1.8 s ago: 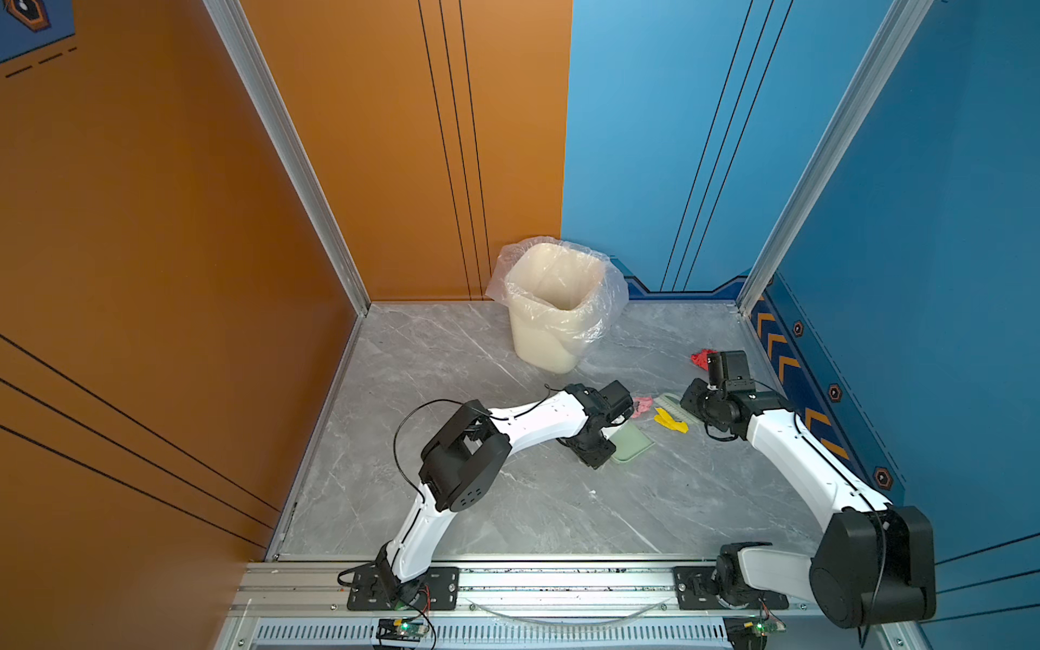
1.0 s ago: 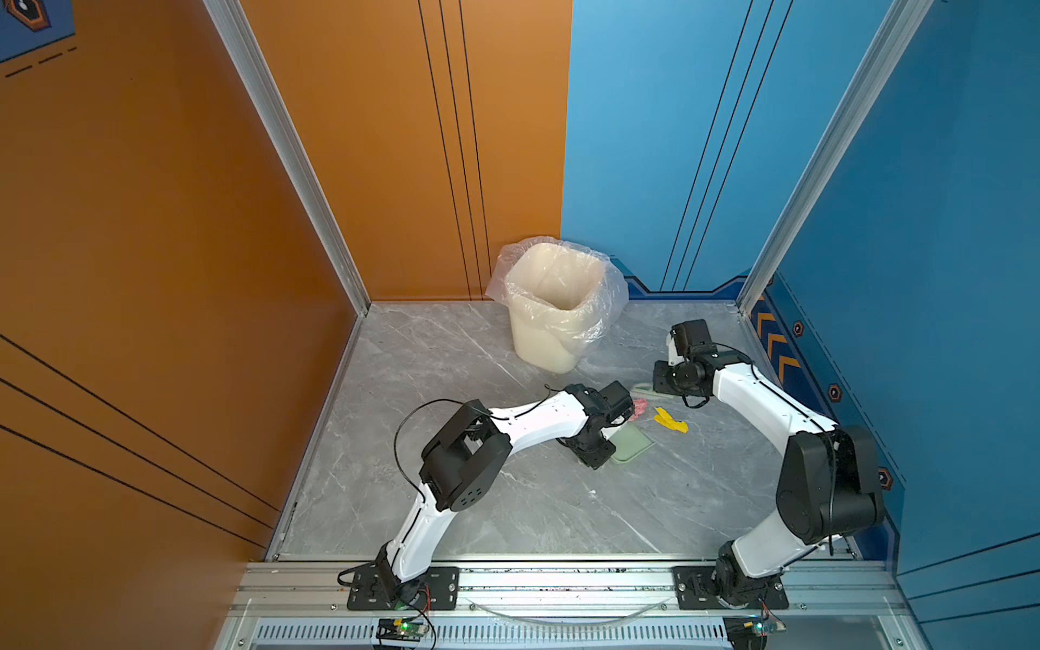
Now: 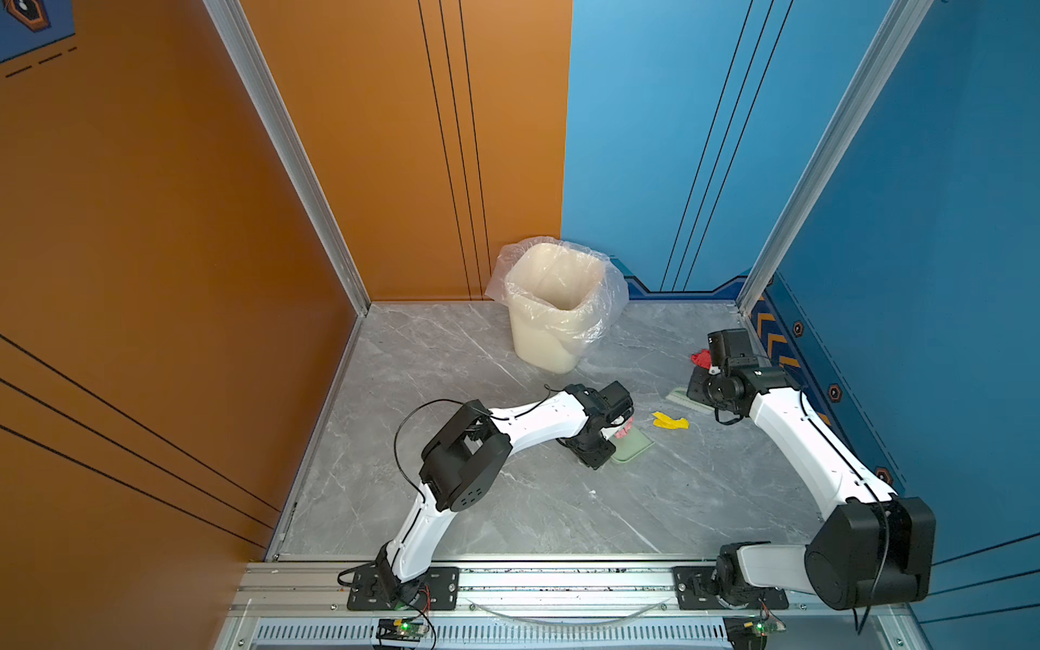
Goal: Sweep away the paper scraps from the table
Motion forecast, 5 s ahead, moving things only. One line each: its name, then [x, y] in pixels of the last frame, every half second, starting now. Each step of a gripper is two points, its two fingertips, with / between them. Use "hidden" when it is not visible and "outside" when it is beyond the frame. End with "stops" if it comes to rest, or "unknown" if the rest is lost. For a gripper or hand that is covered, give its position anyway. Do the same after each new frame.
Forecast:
light green dustpan: [622, 439] [622, 439] [622, 439] [622, 439] [622, 439] [622, 439] [622, 439] [625, 433] [629, 422] [633, 406] [644, 376]
light green hand brush: [691, 400] [697, 426] [673, 425] [689, 411] [704, 419] [674, 421] [654, 427] [664, 418] [677, 411] [688, 410] [687, 416]
pink paper scrap: [622, 429] [622, 429] [622, 429] [622, 429] [622, 429] [622, 429] [615, 429] [615, 423] [617, 413] [620, 396] [629, 368]
yellow paper scrap: [670, 421] [668, 421] [666, 420] [670, 421] [670, 421] [650, 426] [623, 433] [622, 427] [625, 416] [628, 398] [639, 371]
robot's left gripper: [589, 457]/[595, 462] [590, 457]/[595, 462] [590, 457]/[595, 462] [590, 457]/[595, 463] [590, 457]/[596, 463] [591, 457]/[596, 462] [590, 457]/[596, 462] [590, 455]/[596, 460] [594, 438]/[600, 443] [594, 425]/[601, 431] [604, 394]/[610, 401]
robot's right gripper: [700, 389]/[707, 392] [703, 414]/[711, 416] [672, 417]/[679, 418] [705, 402]/[713, 405] [712, 410]/[720, 413] [681, 415]/[689, 417] [656, 422]/[664, 422] [669, 413]/[676, 413] [696, 402]/[703, 404] [705, 402]/[712, 405] [700, 411]/[708, 413]

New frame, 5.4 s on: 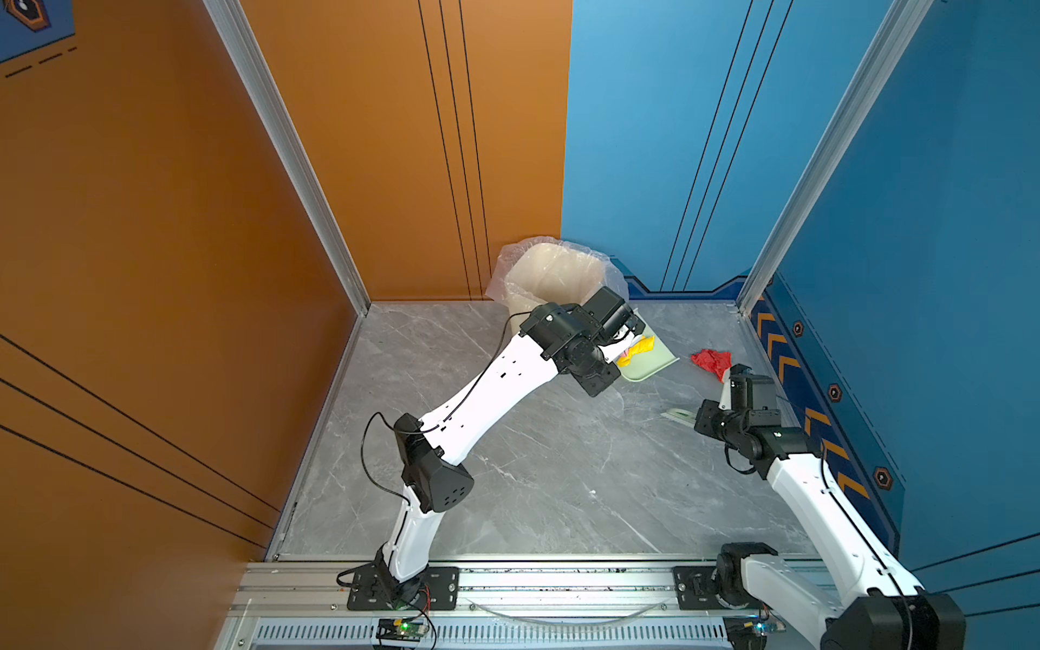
light green dustpan: [640, 353] [611, 299] [588, 276] [584, 260] [595, 256] [591, 247] [582, 235] [576, 232] [571, 251] [575, 270] [609, 304]
light green hand brush: [686, 418] [684, 418] [684, 418] [684, 418] [684, 418] [684, 418] [684, 418] [685, 415] [689, 405] [699, 374] [729, 356]
pink paper scrap: [626, 346] [593, 302] [573, 275] [571, 262] [582, 262] hidden hidden hidden hidden hidden hidden
yellow paper scrap: [635, 349] [606, 302] [587, 275] [584, 259] [592, 253] hidden hidden hidden hidden hidden hidden
robot's left gripper: [595, 371]/[601, 378] [570, 328]/[577, 333] [557, 309]/[564, 311] [566, 301]/[573, 300] [586, 292]/[591, 290] [581, 282]/[584, 277] [583, 262]/[584, 257] [582, 266]/[583, 260] [574, 287]/[579, 283] [565, 314]/[573, 314] [578, 340]/[586, 343]
robot's right gripper: [700, 413]/[707, 416] [698, 413]/[706, 416] [698, 414]/[705, 417] [697, 413]/[704, 416] [697, 413]/[704, 416] [697, 413]/[704, 416] [697, 413]/[704, 416] [697, 413]/[705, 415] [702, 399]/[710, 402] [710, 373]/[718, 376] [742, 346]/[750, 350]

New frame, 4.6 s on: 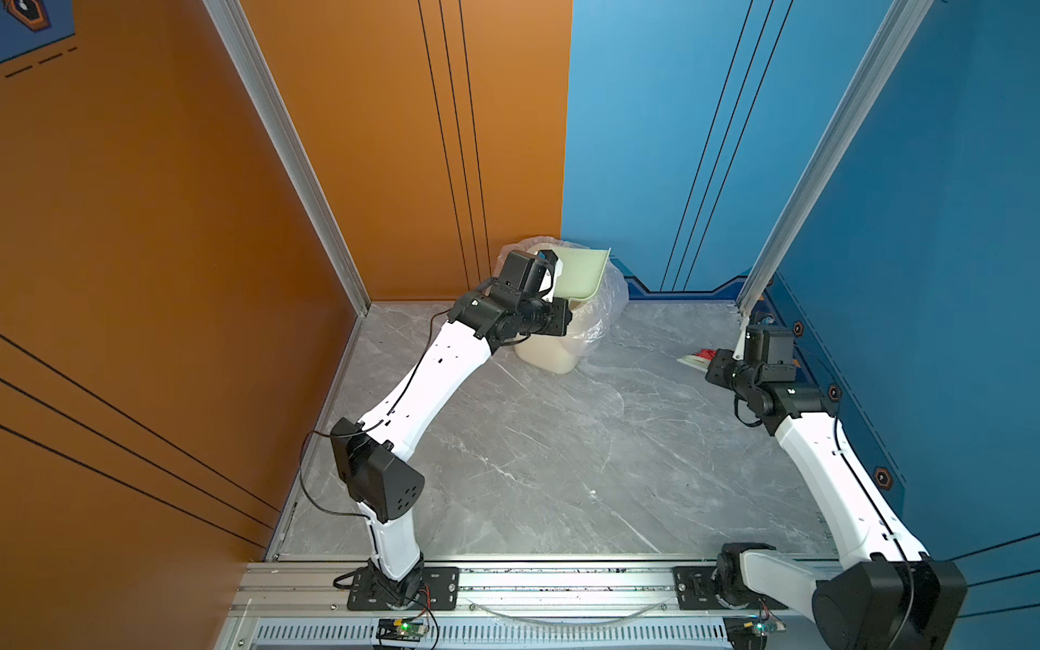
light green dustpan: [577, 275] [621, 315] [620, 351] [619, 381] [617, 400] [615, 413] [613, 419] [613, 431] stops
light green hand brush: [702, 364] [739, 353] [737, 355] [733, 356] [725, 358] [715, 365] [695, 381] [679, 393] [662, 405] [653, 410] [664, 409]
red paper scrap: [712, 362] [712, 362] [712, 362] [711, 362] [710, 362] [701, 367] [679, 382] [665, 393] [644, 407] [628, 424] [622, 434]
robot's left gripper: [562, 316]/[570, 316] [589, 351]/[596, 355] [591, 376]/[598, 381] [589, 410]/[595, 415] [588, 428]/[595, 432] [585, 438]/[591, 443] [584, 442]/[590, 446] [581, 454]/[587, 458] stops
robot's right gripper: [716, 360]/[724, 363] [747, 344]/[755, 349] [757, 338]/[764, 343] [746, 349]/[753, 354] [741, 348]/[748, 352] [727, 359]/[734, 362] [699, 380]/[706, 383] [686, 393]/[694, 395] [673, 398]/[681, 399] [651, 414]/[658, 413] [678, 401]/[686, 401]

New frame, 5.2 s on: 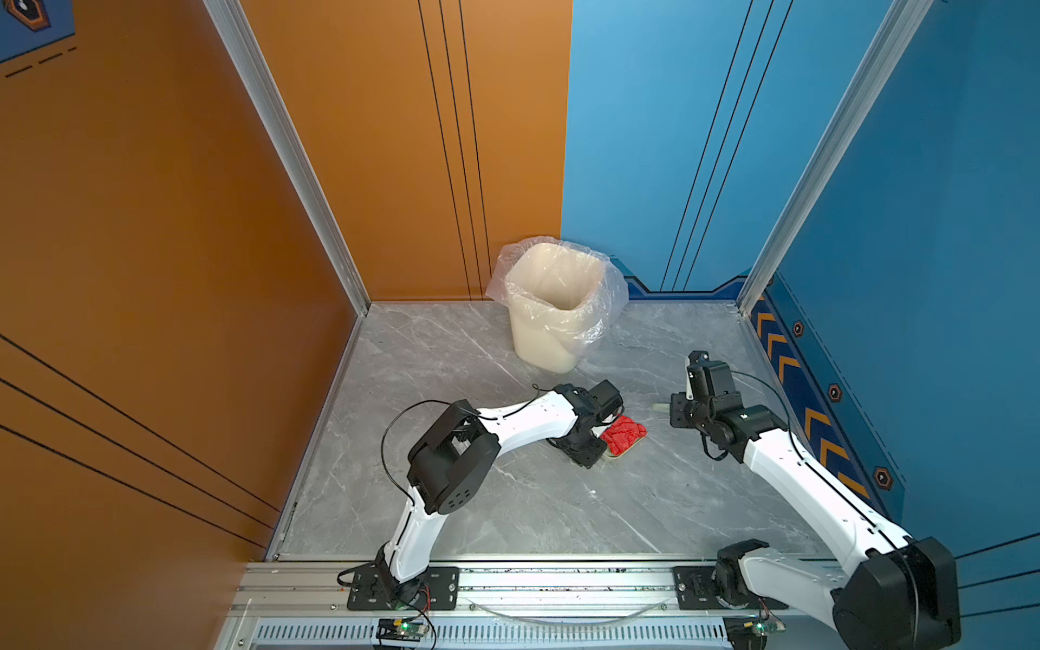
light green dustpan: [614, 439] [614, 439] [617, 434] [626, 414] [631, 382] [614, 341] [574, 300] [526, 260] [529, 246] [531, 232] [535, 225]
light green hand brush: [671, 408] [655, 420] [658, 415] [678, 403] [684, 407] [683, 410] [683, 412] [684, 413] [686, 415] stops
red paper scrap: [622, 434] [620, 435] [619, 432] [628, 413] [632, 380] [613, 339] [573, 298] [526, 258] [535, 250] [543, 242] [551, 240]
robot's left gripper: [581, 456]/[587, 461] [581, 456]/[587, 461] [582, 455]/[588, 460] [592, 433]/[598, 438] [590, 403]/[596, 409] [575, 365]/[582, 371] [547, 325]/[555, 329] [500, 294]/[507, 297] [484, 268]/[492, 271] [495, 254]/[502, 259] [500, 252]/[505, 259]
robot's right gripper: [679, 404]/[687, 404] [656, 419]/[663, 418] [666, 408]/[674, 408] [692, 400]/[700, 402] [696, 404]/[703, 406] [695, 407]/[702, 409] [695, 409]/[703, 411] [697, 411]/[705, 414] [699, 415]/[707, 417] stops

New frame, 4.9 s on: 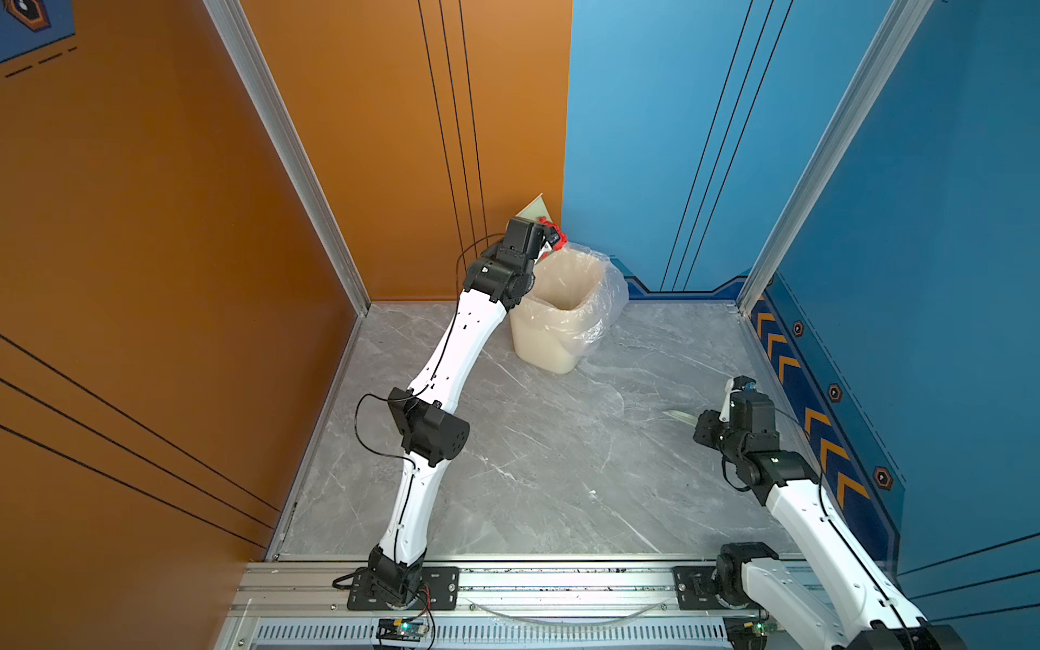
light green dustpan: [533, 221] [543, 242] [548, 258] [551, 247] [549, 219] [529, 212] [512, 247] [497, 283] [498, 327] [499, 364] [500, 382]
light green hand brush: [689, 419] [687, 422] [687, 422] [687, 422] [691, 413] [691, 402] [688, 397] [682, 394] [673, 389] stops
red paper scrap: [549, 236] [557, 257] [572, 284] hidden hidden hidden hidden hidden hidden hidden hidden
robot's left gripper: [500, 253]/[505, 260] [504, 258]/[505, 265] [508, 259]/[507, 267] [511, 249]/[511, 257] [509, 235]/[511, 243] [488, 235]/[494, 242] [483, 282]/[491, 287] [481, 324]/[490, 327] [483, 373]/[492, 375] [484, 406]/[493, 408] [488, 423]/[496, 424]
robot's right gripper: [701, 418]/[708, 420] [700, 422]/[708, 425] [700, 421]/[707, 424] [700, 420]/[707, 423] [703, 412]/[710, 414] [705, 400]/[712, 403] [704, 399]/[712, 401] [696, 393]/[704, 396] [686, 387]/[694, 389] stops

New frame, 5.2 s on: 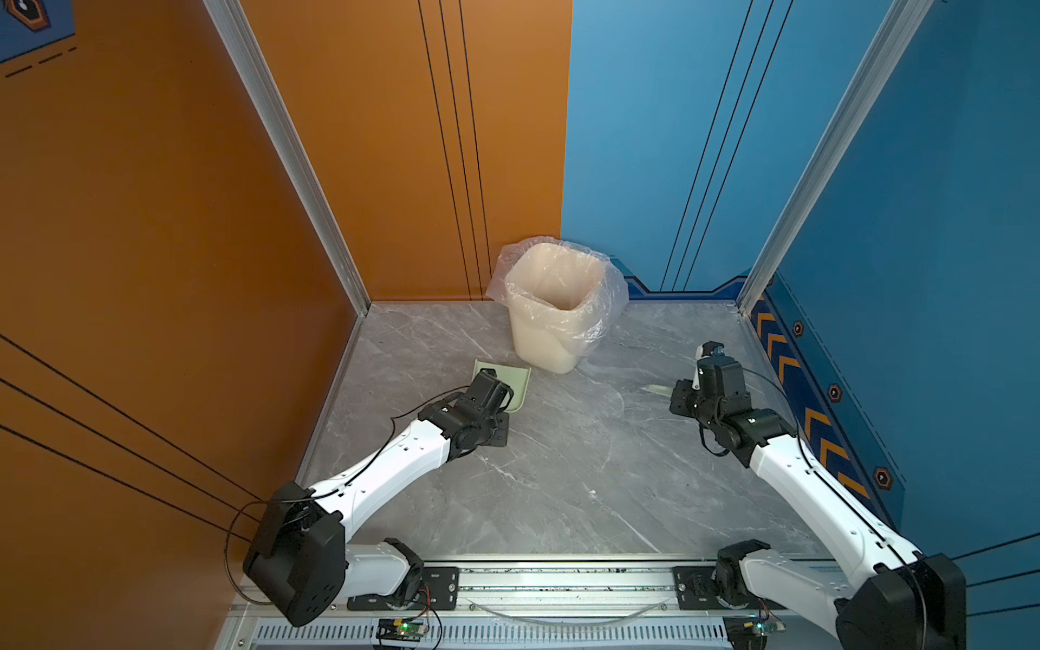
light green dustpan: [501, 388] [518, 400] [543, 409] [551, 416] [553, 417] [548, 420] [542, 421] [537, 421] [535, 421] stops
light green hand brush: [666, 392] [663, 393] [661, 395] [655, 393] [648, 392] [639, 396] [626, 402] [605, 404] [583, 404] [567, 408] [551, 411]
robot's left gripper: [490, 427]/[498, 427] [504, 440]/[511, 441] [521, 442]/[528, 444] [530, 449]/[537, 452] [531, 447]/[538, 449] [526, 448]/[533, 450] [516, 449]/[524, 452] [506, 445]/[528, 453] [497, 440]/[522, 447] [482, 438]/[510, 443] [471, 440]/[501, 443]
robot's right gripper: [677, 388]/[685, 390] [676, 389]/[684, 390] [673, 391]/[680, 392] [666, 388]/[673, 389] [661, 389]/[669, 390] [648, 391]/[655, 391] [634, 396]/[641, 396] [614, 399]/[621, 397] [589, 397]/[595, 393] [563, 401]/[568, 397] [552, 406]/[557, 402]

